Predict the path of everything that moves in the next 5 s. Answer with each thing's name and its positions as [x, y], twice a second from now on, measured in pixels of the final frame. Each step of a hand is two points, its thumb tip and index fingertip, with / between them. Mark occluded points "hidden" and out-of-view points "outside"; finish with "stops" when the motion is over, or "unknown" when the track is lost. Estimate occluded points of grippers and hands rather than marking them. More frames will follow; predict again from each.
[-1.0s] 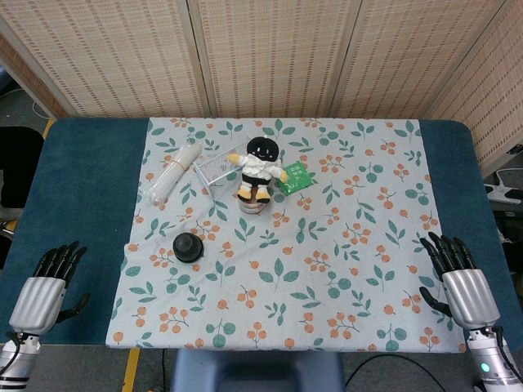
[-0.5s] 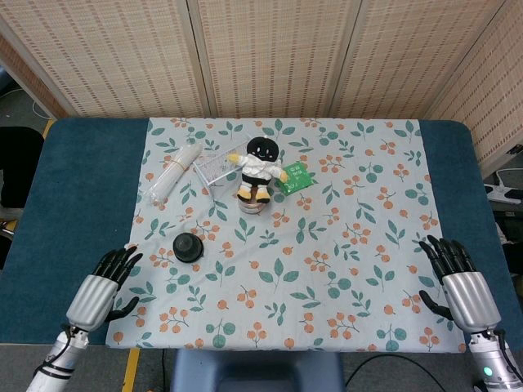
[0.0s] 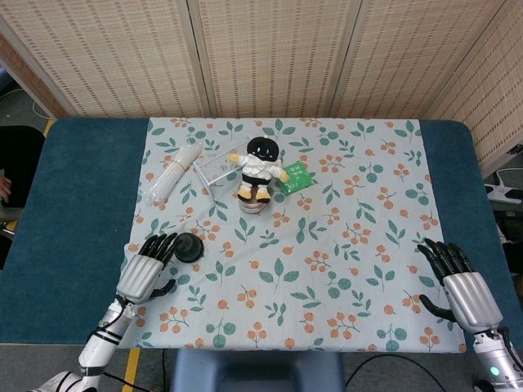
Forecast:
black dice cup cover: [188, 247] [188, 247] [188, 244] [187, 240] [178, 226] [157, 210] [141, 205] [154, 222] [174, 238] [181, 242] [181, 250]
black dice cup base: [189, 249] [189, 249] [189, 247] [188, 243] [186, 230] [161, 212] [147, 208] [158, 225] [175, 240] [182, 245] [182, 252]
left robot hand: [174, 280]/[181, 240] [183, 274]/[191, 233] [187, 264]/[194, 224] [184, 257]/[190, 219] [182, 245]/[177, 207] [157, 223]/[164, 208] [143, 220]/[144, 198] [151, 240]/[156, 203] [168, 254]/[181, 219] [178, 263]/[190, 227] [179, 273]/[190, 234]
right robot hand: [421, 296]/[418, 245] [424, 296]/[421, 245] [424, 296]/[421, 245] [423, 298]/[420, 247] [422, 299]/[418, 248] [419, 302]/[414, 251] [418, 303]/[411, 253] [416, 304]/[410, 254] stops

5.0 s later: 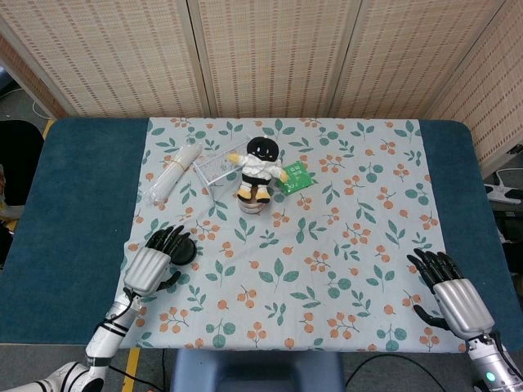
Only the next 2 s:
black dice cup cover: [181, 250] [181, 250] [182, 250] [179, 250] [152, 239]
left robot hand: [179, 273]/[190, 234] [179, 267]/[190, 230] [180, 266]/[192, 237] [177, 265]/[187, 237] [153, 254]/[159, 225]

